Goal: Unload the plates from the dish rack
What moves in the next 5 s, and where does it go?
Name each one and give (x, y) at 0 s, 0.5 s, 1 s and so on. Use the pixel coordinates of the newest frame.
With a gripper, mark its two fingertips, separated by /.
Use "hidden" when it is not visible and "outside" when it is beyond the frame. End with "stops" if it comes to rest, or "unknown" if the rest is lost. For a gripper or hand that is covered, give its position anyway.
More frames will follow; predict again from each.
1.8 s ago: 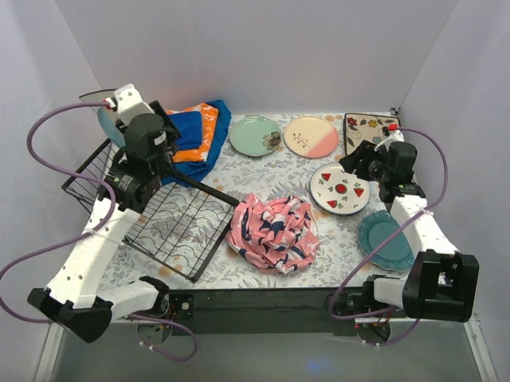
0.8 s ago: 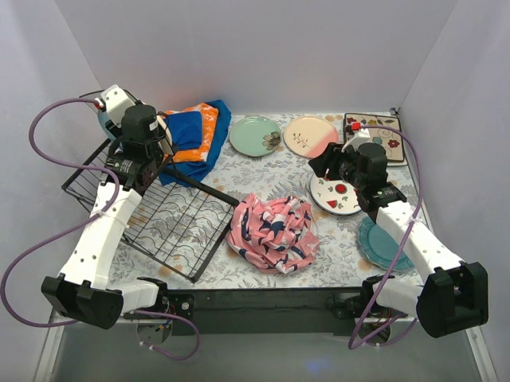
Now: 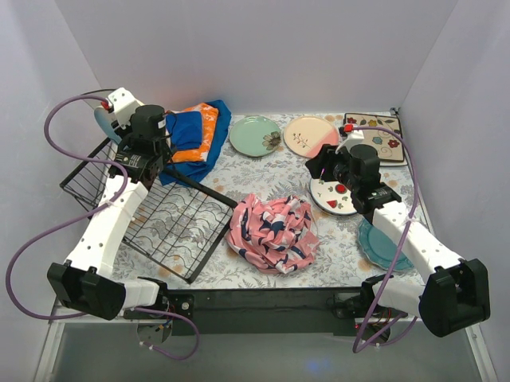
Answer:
cream and blue round plate: (119, 135) (118, 133) (116, 130) (118, 130) (119, 131) (119, 132) (119, 130) (122, 123) (124, 122) stops
robot's left gripper: (133, 135)/(141, 129) (131, 133)/(140, 128) (127, 127)/(136, 123) (127, 123)/(134, 120) (125, 123)/(136, 117) (124, 122)/(132, 118) (124, 123)/(128, 120) (128, 114)/(132, 112) (131, 113)/(135, 110) (132, 114)/(136, 111) (135, 115)/(140, 113)
robot's right gripper: (306, 162)/(318, 162) (305, 164)/(318, 163) (305, 164)/(318, 164) (305, 164)/(317, 163) (306, 163)/(318, 163) (307, 163)/(320, 163) (308, 163)/(321, 162) (302, 163)/(314, 163) (233, 196)/(245, 189) (216, 209)/(220, 206) (221, 205)/(221, 205)

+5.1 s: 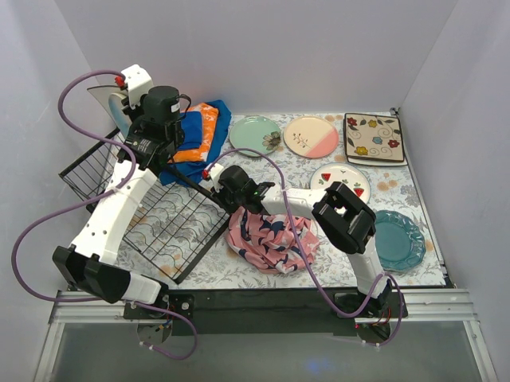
cream and blue round plate: (127, 125) (125, 126) (122, 128) (120, 130) (122, 128) (124, 125) (143, 124) (173, 123) (203, 133) (234, 156) (262, 176)
robot's left gripper: (135, 116)/(139, 113) (134, 114)/(139, 111) (123, 111)/(128, 109) (124, 115)/(130, 113) (133, 111)/(139, 110) (133, 106)/(139, 105) (145, 102)/(151, 102) (191, 107)/(196, 107) (214, 106)/(220, 107) (263, 158)/(265, 162) (280, 178)/(281, 181)
robot's right gripper: (221, 205)/(221, 205) (222, 205)/(222, 205) (222, 204)/(222, 204) (224, 203)/(224, 203) (224, 203)/(224, 203) (224, 203)/(224, 203) (224, 203)/(224, 203) (228, 196)/(230, 194) (261, 183)/(269, 180) (311, 134)/(321, 138) (303, 144)/(308, 150)

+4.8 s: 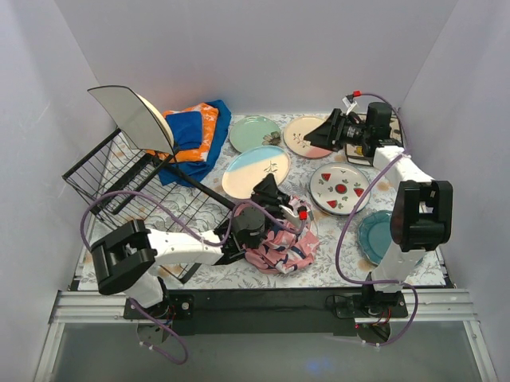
cream and blue round plate: (256, 172) (269, 179) (268, 177) (269, 178) (272, 181) (275, 183) (270, 174) (273, 153) (299, 123) (313, 127) (311, 131)
robot's left gripper: (273, 175)/(275, 178) (288, 188)/(288, 191) (287, 187)/(287, 189) (288, 188)/(288, 191) (292, 192)/(292, 195) (293, 194)/(292, 196) (294, 191)/(294, 194) (294, 191)/(297, 203) (305, 192)/(323, 214) (273, 212)/(291, 230) (263, 207)/(282, 224)
robot's right gripper: (304, 137)/(310, 142) (299, 154)/(304, 161) (295, 165)/(300, 170) (299, 140)/(305, 145) (296, 164)/(302, 167) (293, 175)/(297, 177) (292, 172)/(292, 172) (289, 141)/(289, 142) (324, 120)/(324, 121) (329, 129)/(329, 130) (326, 133)/(328, 137)

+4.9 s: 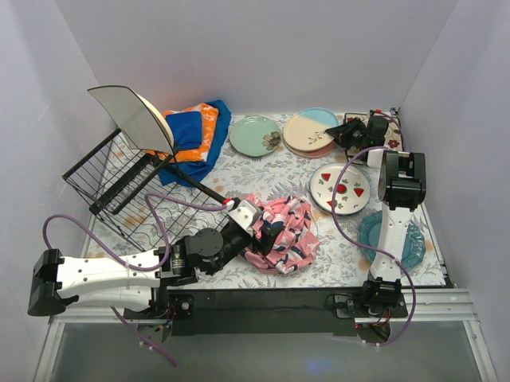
robot's left gripper: (264, 208)/(283, 225) (263, 208)/(282, 225) (264, 209)/(283, 226) (265, 210)/(284, 227) (266, 211)/(284, 229) (262, 194)/(283, 205) (193, 110)/(215, 106) (116, 79)/(137, 68) (129, 96)/(145, 85) (130, 103)/(143, 92) (128, 110)/(138, 103)
robot's right gripper: (326, 131)/(327, 133) (326, 137)/(330, 141) (327, 133)/(331, 137) (327, 136)/(332, 140) (330, 142)/(336, 146) (334, 145)/(340, 149) (298, 136)/(306, 137) (254, 137)/(262, 133) (250, 150)/(259, 146) (256, 148)/(265, 144) (256, 153)/(265, 149)

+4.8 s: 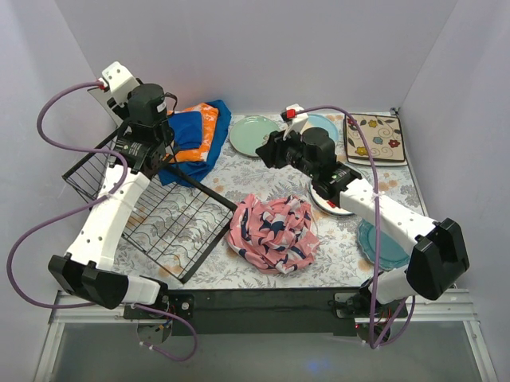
white square plate with black rim: (131, 119) (131, 119) (129, 121) (129, 121) (129, 120) (130, 114) (128, 109) (125, 106) (125, 105) (124, 103) (130, 114)
robot's left gripper: (130, 107)/(140, 99) (123, 114)/(132, 106) (129, 120)/(138, 112) (136, 123)/(139, 120) (137, 120)/(140, 118) (138, 115)/(142, 112) (140, 110)/(144, 108) (138, 106)/(143, 104) (139, 105)/(143, 103) (139, 103)/(144, 101) (141, 108)/(146, 106)
robot's right gripper: (256, 150)/(265, 146) (256, 153)/(264, 150) (256, 153)/(264, 150) (256, 153)/(265, 149) (253, 154)/(262, 150) (236, 176)/(245, 172) (221, 187)/(229, 182) stops

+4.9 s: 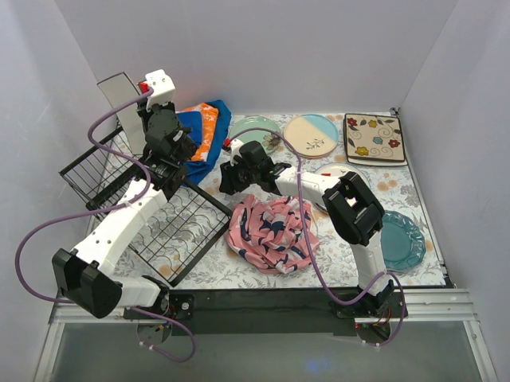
white square plate with black rim: (130, 114) (129, 113) (134, 110) (146, 108) (184, 111) (236, 130) (266, 158) (273, 166) (280, 168) (303, 148) (327, 129)
robot's left gripper: (141, 106)/(145, 104) (141, 107)/(145, 106) (146, 100)/(151, 100) (162, 102)/(167, 102) (196, 105)/(201, 106) (258, 140)/(261, 143) (281, 175)/(282, 178) (286, 180)/(287, 182) (289, 186)/(289, 188) (286, 178)/(294, 190) (285, 189)/(300, 204)
robot's right gripper: (220, 190)/(227, 185) (220, 190)/(227, 185) (220, 189)/(227, 184) (219, 188)/(226, 183) (252, 159)/(260, 158) (315, 125)/(322, 128) (309, 135)/(311, 138) (300, 150)/(301, 153) (296, 167)/(296, 167) (295, 154)/(295, 154) (328, 127)/(328, 127)

